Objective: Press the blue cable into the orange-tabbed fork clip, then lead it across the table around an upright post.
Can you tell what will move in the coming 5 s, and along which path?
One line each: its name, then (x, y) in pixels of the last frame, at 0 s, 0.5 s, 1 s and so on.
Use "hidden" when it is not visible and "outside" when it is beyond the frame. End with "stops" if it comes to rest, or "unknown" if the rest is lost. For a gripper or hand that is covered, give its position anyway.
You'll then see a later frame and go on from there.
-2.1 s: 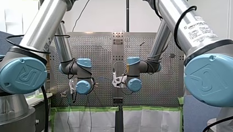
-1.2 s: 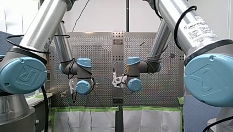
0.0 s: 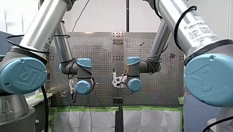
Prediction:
thin blue cable: (88, 103) (88, 103) (88, 103) (88, 103) (88, 104) (87, 106) (87, 106) (86, 106) (83, 104) (83, 102) (82, 102)
robot's left gripper: (92, 81) (92, 81) (92, 81) (92, 81) (91, 82) (90, 88) (90, 88) (90, 88) (87, 87) (85, 81) (84, 82)
robot's right gripper: (125, 78) (125, 78) (125, 78) (125, 78) (125, 78) (125, 90) (125, 91) (125, 91) (124, 82) (122, 69) (121, 75)

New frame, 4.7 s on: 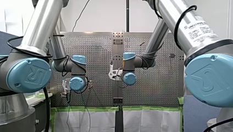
thin blue cable: (83, 101) (82, 103) (80, 104) (78, 104) stops
robot's left gripper: (85, 80) (83, 82) (80, 83) (79, 89) (81, 90) (81, 96) stops
robot's right gripper: (121, 71) (121, 80) (121, 87) (120, 88) (122, 92) (124, 94) stops

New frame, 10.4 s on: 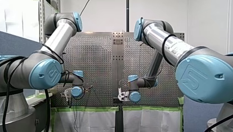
thin blue cable: (77, 102) (77, 101) (78, 101) (78, 101) (79, 101) (80, 101) (81, 101) (83, 100) (84, 100) stops
robot's left gripper: (82, 89) (83, 88) (82, 87) (82, 87) (84, 87) (82, 90) (81, 96) (82, 94) (84, 89) (85, 89) (87, 89)
robot's right gripper: (129, 94) (131, 92) (132, 90) (134, 89) stops

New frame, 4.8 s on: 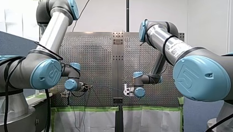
robot's left gripper: (86, 88) (86, 91) (85, 91) (85, 91) (89, 90) (94, 86) (96, 89) (96, 88) stops

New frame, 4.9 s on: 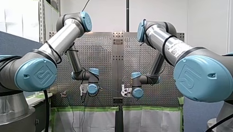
thin blue cable: (85, 100) (85, 100) (87, 97) (87, 94) (88, 92) (88, 91) (88, 91) (89, 89) (91, 88) (92, 86) (94, 86)
robot's left gripper: (97, 87) (97, 87) (101, 81) (103, 73) (104, 61) (104, 48) (106, 39) (109, 37) (114, 32) (118, 32) (124, 33)
robot's right gripper: (131, 91) (132, 91) (132, 83) (131, 71) (131, 58) (130, 45) (132, 37) (135, 32) (139, 31) (144, 32) (149, 32)

